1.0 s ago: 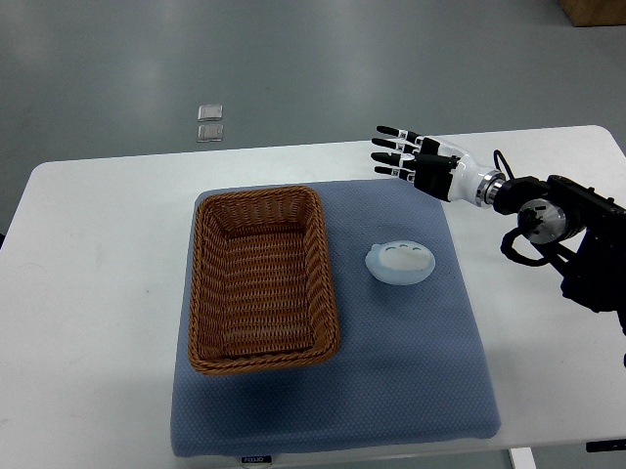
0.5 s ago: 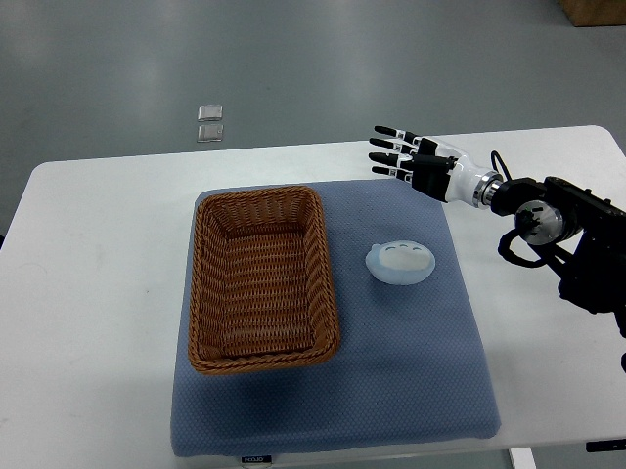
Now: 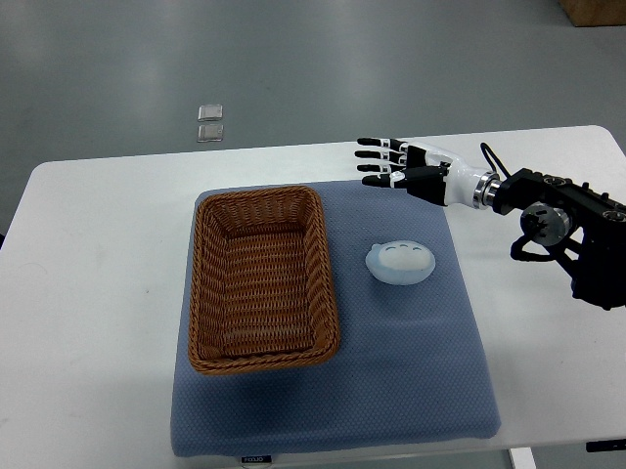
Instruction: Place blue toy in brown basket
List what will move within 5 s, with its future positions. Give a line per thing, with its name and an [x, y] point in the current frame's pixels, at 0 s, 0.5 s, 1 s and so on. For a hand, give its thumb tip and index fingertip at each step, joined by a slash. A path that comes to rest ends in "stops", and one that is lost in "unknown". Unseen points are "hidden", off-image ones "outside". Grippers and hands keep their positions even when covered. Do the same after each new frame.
light blue plush toy: [400, 263] [400, 263] [400, 263] [400, 263] [400, 263] [400, 263] [403, 260] [375, 243] [326, 216] [281, 210] [263, 238]
white and black robot hand: [378, 180]/[358, 141] [390, 215]/[358, 170] [401, 248]/[360, 196] [410, 269]/[369, 214] [395, 289]/[358, 232] [399, 285]/[365, 228] [398, 273]/[380, 235] [369, 253]/[355, 223] [322, 228]/[305, 196] [279, 222]/[260, 190] [260, 250]/[243, 218]

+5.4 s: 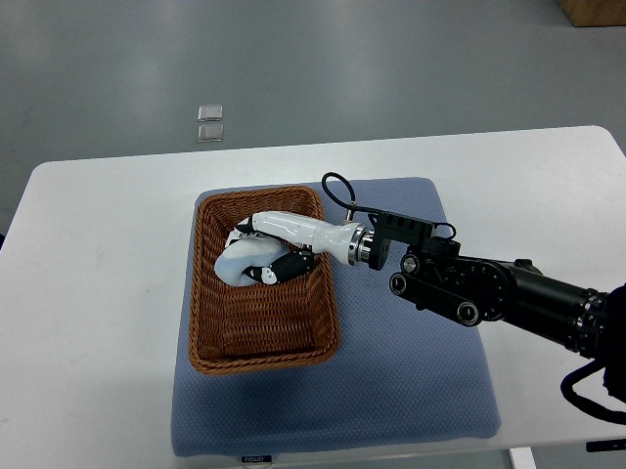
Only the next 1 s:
light blue plush toy: [248, 261] [243, 277] [243, 293]
white and black robot hand: [246, 272]/[229, 241] [253, 296]/[211, 232] [264, 257]/[242, 189]

